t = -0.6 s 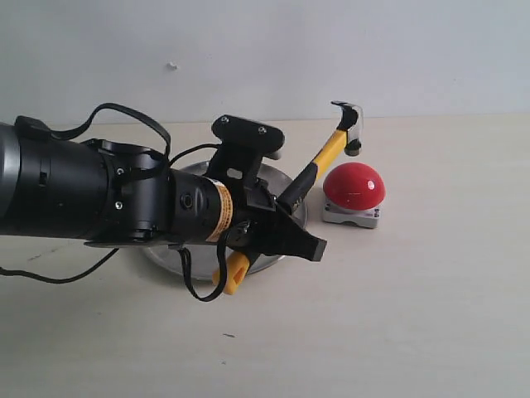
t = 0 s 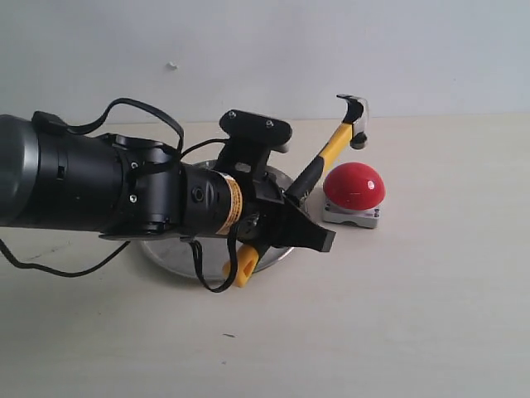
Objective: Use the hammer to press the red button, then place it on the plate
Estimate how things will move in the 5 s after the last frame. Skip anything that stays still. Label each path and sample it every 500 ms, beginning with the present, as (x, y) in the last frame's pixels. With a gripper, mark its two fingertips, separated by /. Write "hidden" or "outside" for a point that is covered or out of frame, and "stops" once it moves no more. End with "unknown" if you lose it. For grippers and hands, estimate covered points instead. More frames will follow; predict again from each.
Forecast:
hammer with yellow and black handle: (301, 189) (308, 178) (314, 167) (296, 163) (240, 168) (209, 172) (215, 175) (221, 183) (226, 193) (229, 200) (240, 204)
robot's left gripper: (288, 217)/(306, 225) (297, 98)/(319, 104) (298, 256)/(315, 265) (352, 111)/(375, 115) (212, 177)/(224, 169) (216, 197)/(229, 189) (218, 206)/(234, 200) (228, 208)/(243, 201) (230, 215)/(245, 208) (232, 221)/(246, 215) (233, 216)/(257, 205)

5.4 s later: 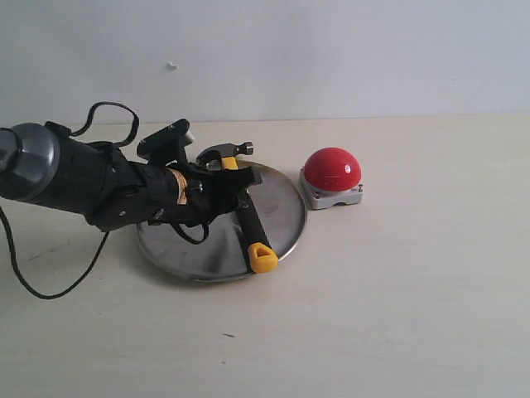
robot's left gripper: (223, 208)/(248, 198) (229, 175)/(230, 175) (177, 255)/(177, 256) (62, 257)/(62, 257) outside outside outside outside outside outside outside

